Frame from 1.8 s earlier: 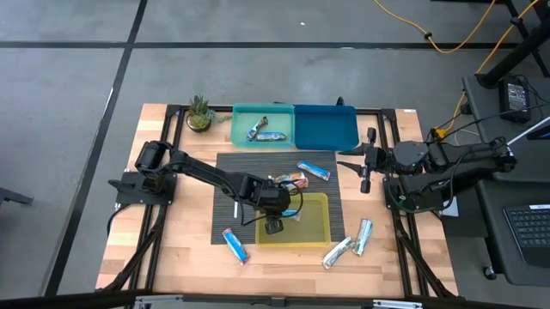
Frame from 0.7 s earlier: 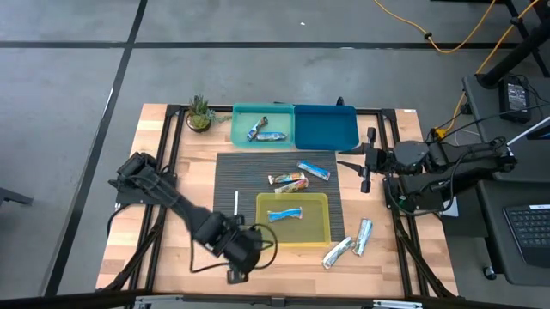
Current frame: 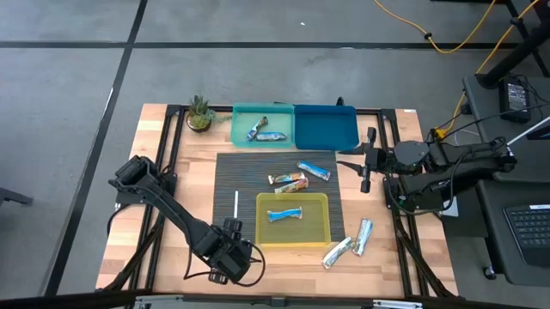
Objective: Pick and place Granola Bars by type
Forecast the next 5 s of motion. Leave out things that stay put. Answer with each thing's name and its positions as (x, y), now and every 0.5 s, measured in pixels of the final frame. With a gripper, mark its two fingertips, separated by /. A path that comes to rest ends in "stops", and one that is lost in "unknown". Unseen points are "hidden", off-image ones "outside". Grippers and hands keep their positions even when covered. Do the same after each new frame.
blue granola bar with red end: hidden hidden hidden hidden hidden (253, 230) (262, 212) (280, 199) (282, 209) (281, 217) (280, 222)
robot's left gripper: (237, 245)/(233, 259) (244, 242)/(239, 255) (240, 248)/(235, 260) (239, 255)/(236, 263) (239, 260)/(239, 263) (258, 232)/(258, 234) (270, 212)/(270, 215) (289, 198)/(290, 200) (288, 208)/(288, 210) (287, 214)/(287, 216) (285, 220)/(285, 222)

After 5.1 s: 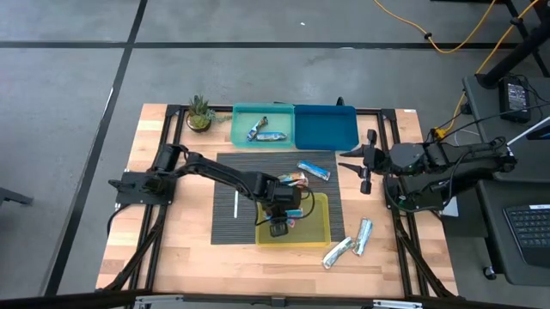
orange and teal granola bar: (286, 178) (286, 178) (286, 178) (286, 178) (286, 178) (286, 178) (286, 177) (286, 176) (295, 167) (308, 125) (316, 111)
robot's left gripper: (284, 220)/(285, 221) (284, 217)/(285, 222) (297, 203)/(300, 215) (299, 179)/(303, 191) (286, 164)/(288, 174) (284, 170)/(284, 180) (281, 174)/(281, 181) (281, 177)/(281, 179) (289, 169)/(289, 169) (297, 131)/(297, 131) (306, 117)/(306, 117)
robot's right gripper: (339, 164)/(340, 156) (339, 164)/(340, 156) (339, 164)/(340, 156) (340, 157)/(342, 150) (341, 144)/(344, 137) (344, 131)/(348, 125) (346, 126)/(351, 120) (346, 125)/(350, 119) (347, 124)/(351, 118) (345, 119)/(349, 113) (329, 121)/(332, 107)

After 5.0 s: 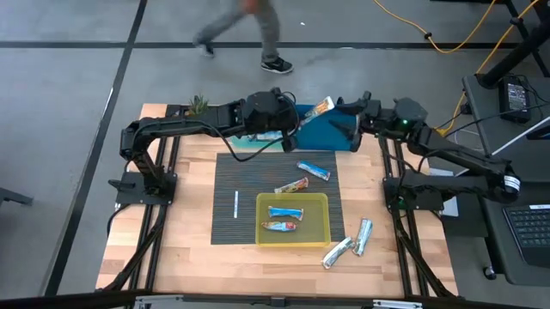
orange and teal granola bar: (316, 111) (316, 108) (318, 113) (319, 115) (323, 110) (329, 108) (330, 112) (330, 122) (328, 128) stops
robot's left gripper: (306, 117)/(306, 117) (309, 116)/(309, 116) (312, 122)/(312, 122) (313, 124)/(313, 124) (300, 108)/(303, 119) (303, 116)/(306, 127) (306, 115)/(309, 126) (306, 115)/(309, 126) (306, 115)/(309, 126) (305, 116)/(309, 127) (296, 111)/(300, 122)
robot's right gripper: (329, 121)/(332, 107) (319, 118)/(321, 103) (319, 114)/(321, 103) (320, 109)/(321, 107) (325, 103)/(325, 101) (331, 102)/(332, 101) (328, 108)/(329, 107) (328, 119)/(329, 118) (327, 125)/(328, 123) (326, 124)/(329, 120) (323, 136)/(323, 130)

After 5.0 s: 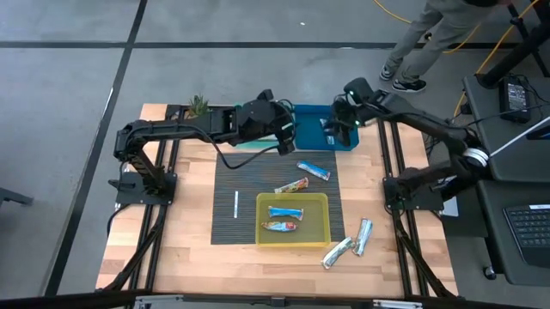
blue granola bar with red end: (314, 170) (314, 170) (314, 170) (314, 170) (314, 170) (313, 169) (313, 167) (310, 159) (326, 126) (337, 115) (333, 114)
robot's left gripper: (296, 111)/(300, 122) (293, 104)/(298, 114) (294, 108)/(298, 118) (294, 109)/(298, 119) (294, 109)/(299, 119) (294, 108)/(299, 118) (295, 108)/(299, 117) (295, 108)/(299, 117) (292, 104)/(297, 113) (306, 104)/(311, 116) (316, 100)/(321, 120)
robot's right gripper: (323, 136)/(323, 130) (324, 151)/(323, 144) (324, 167)/(324, 154) (321, 176)/(322, 164) (323, 179)/(324, 166) (322, 175)/(323, 166) (322, 172)/(322, 169) (319, 161)/(319, 160) (345, 128)/(346, 127) (347, 125)/(347, 123) (337, 124)/(338, 123)

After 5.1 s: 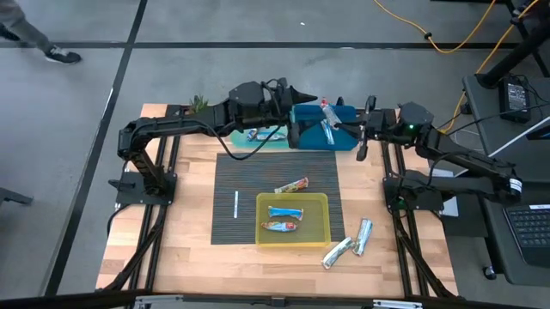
blue granola bar with red end: (331, 114) (325, 115) (323, 116) (321, 117) (321, 119) (321, 121) (313, 134) (301, 162) (297, 187) (289, 210) (282, 222)
robot's left gripper: (317, 99)/(323, 119) (319, 98)/(324, 118) (320, 99)/(323, 114) (322, 104)/(323, 113) (322, 108)/(323, 112) (322, 111)/(322, 112) (317, 121)/(317, 123) (305, 147)/(305, 149) (298, 177)/(298, 178) (301, 204)/(302, 206) (297, 216)/(298, 217)
robot's right gripper: (335, 124)/(335, 123) (329, 124)/(329, 123) (328, 123)/(329, 122) (323, 124)/(323, 123) (323, 124)/(323, 122) (326, 124)/(328, 110) (351, 122)/(356, 106) (367, 123)/(373, 109) (365, 135)/(368, 121) (365, 142)/(367, 127) (366, 146)/(366, 132)

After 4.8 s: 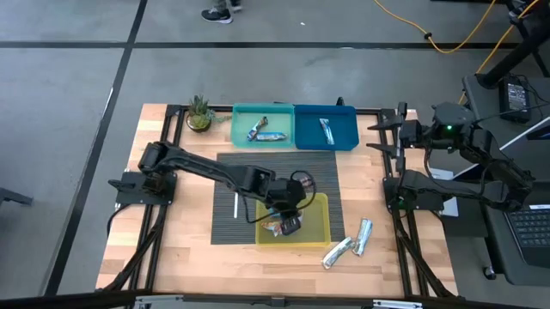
robot's left gripper: (299, 213)/(299, 214) (295, 216)/(295, 217) (293, 212)/(295, 218) (301, 208)/(304, 217) (308, 191)/(311, 200) (298, 166)/(303, 176) (299, 164)/(302, 176) (301, 174)/(303, 185) (300, 177)/(301, 188) (300, 178)/(301, 188) (300, 180)/(301, 184)
robot's right gripper: (366, 145)/(366, 130) (366, 147)/(366, 132) (366, 147)/(366, 133) (371, 162)/(369, 147) (385, 180)/(380, 167) (371, 180)/(367, 168) (362, 172)/(359, 160) stops

